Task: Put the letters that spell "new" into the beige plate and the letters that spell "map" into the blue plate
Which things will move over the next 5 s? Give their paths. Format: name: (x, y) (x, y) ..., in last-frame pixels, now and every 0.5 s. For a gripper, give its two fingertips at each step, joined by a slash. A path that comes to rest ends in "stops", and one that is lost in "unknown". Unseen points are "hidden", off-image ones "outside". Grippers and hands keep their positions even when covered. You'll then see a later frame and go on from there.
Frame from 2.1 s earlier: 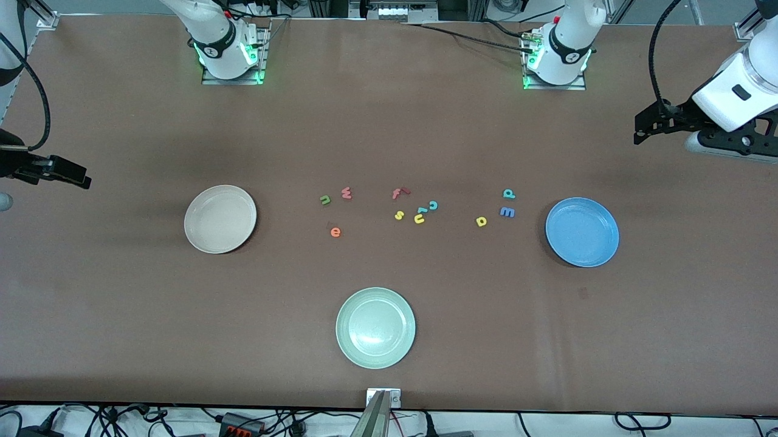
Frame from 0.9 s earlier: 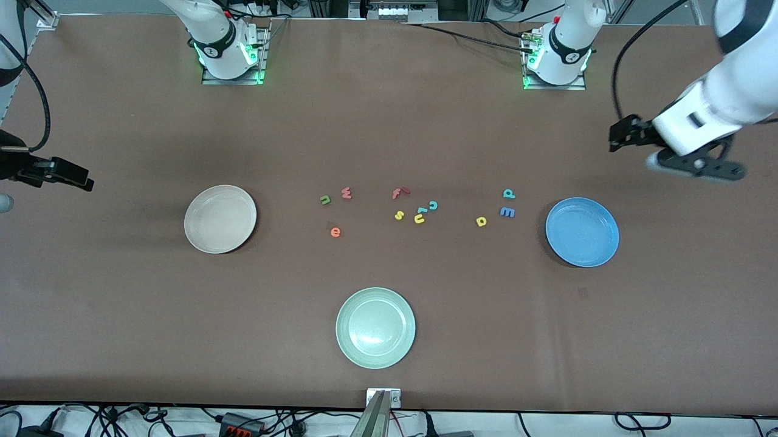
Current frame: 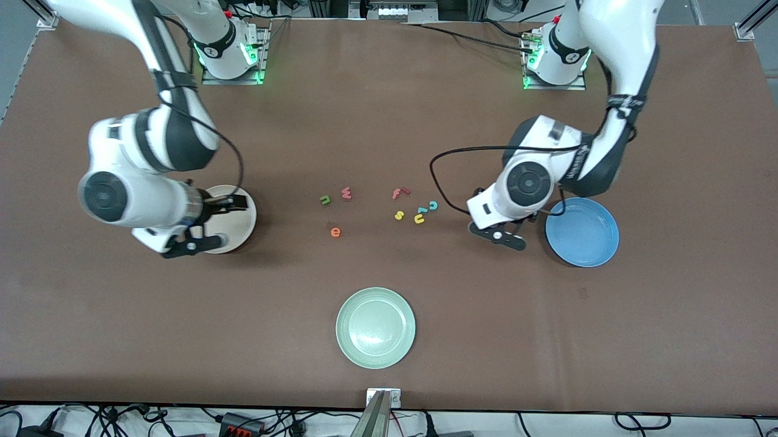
robot's left gripper: (483, 204)/(516, 216) (474, 219)/(506, 223) (466, 218)/(485, 218) (471, 223)/(489, 222) (473, 222)/(484, 222) (479, 224)/(489, 223) (520, 221)/(531, 222) (589, 223)/(600, 225) (594, 221)/(604, 223) (559, 216)/(587, 223) (510, 201)/(541, 212)
robot's right gripper: (208, 215)/(244, 207) (278, 203)/(310, 196) (304, 202)/(333, 193) (309, 205)/(334, 197) (313, 203)/(334, 197) (316, 203)/(331, 198) (315, 206)/(324, 203) (238, 214)/(248, 213) (219, 211)/(228, 211) (212, 219)/(236, 219) (263, 214)/(297, 209)

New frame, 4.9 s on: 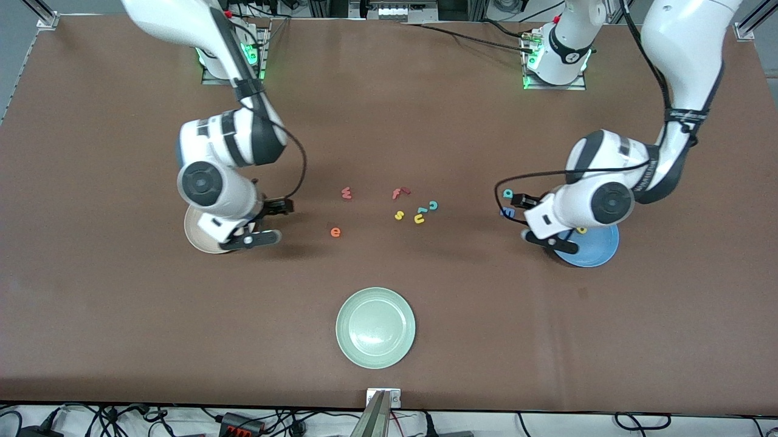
blue letter m: (507, 211) hidden hidden hidden hidden hidden hidden hidden hidden hidden (559, 227)
robot's left gripper: (517, 204)/(549, 213) (492, 198)/(520, 212) (496, 203)/(523, 216) (505, 210)/(520, 218) (509, 210)/(521, 216) (548, 217)/(563, 221) (554, 217)/(579, 224) (511, 202)/(544, 203) (495, 190)/(524, 190) (498, 190)/(517, 190) (498, 190)/(512, 190)
robot's right gripper: (250, 216)/(284, 212) (311, 200)/(343, 200) (331, 192)/(358, 193) (336, 191)/(358, 192) (338, 195)/(357, 195) (341, 195)/(354, 195) (330, 203)/(339, 203) (243, 213)/(253, 213) (229, 205)/(239, 205) (229, 211)/(238, 211) (224, 214)/(245, 214)

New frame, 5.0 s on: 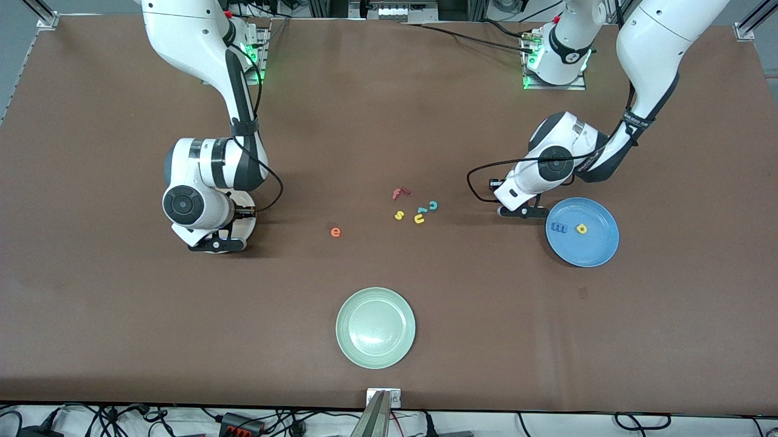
robot's left gripper: (500, 190)/(511, 190) (507, 193)/(514, 193) (561, 213)/(565, 214) (564, 215)/(585, 217) (561, 214)/(598, 220) (566, 192)/(611, 200) (598, 170)/(647, 171) (627, 156)/(675, 161) (620, 153)/(669, 159) stops
robot's right gripper: (223, 214)/(246, 214) (244, 229)/(278, 227) (288, 235)/(316, 234) (317, 234)/(342, 234) (324, 233)/(346, 233) (327, 233)/(345, 233) (331, 234)/(340, 234) (291, 236)/(301, 236) (205, 218)/(215, 217) (200, 203)/(210, 202) (196, 209)/(208, 208)

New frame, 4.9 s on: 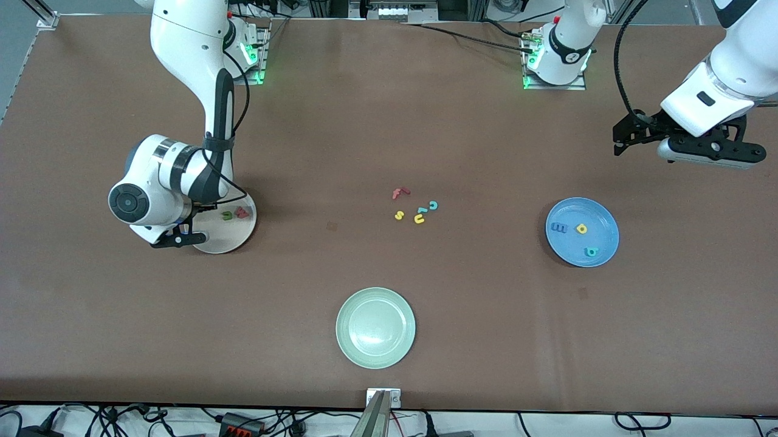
robot's right gripper: (196, 208)/(207, 207) (189, 212)/(219, 209) (172, 221)/(208, 218) (178, 235)/(214, 232) (153, 237)/(194, 233) (49, 214)/(97, 213) (67, 213)/(115, 212) (59, 196)/(105, 196) (40, 178)/(88, 179) (36, 160)/(84, 161) (42, 155)/(89, 156)

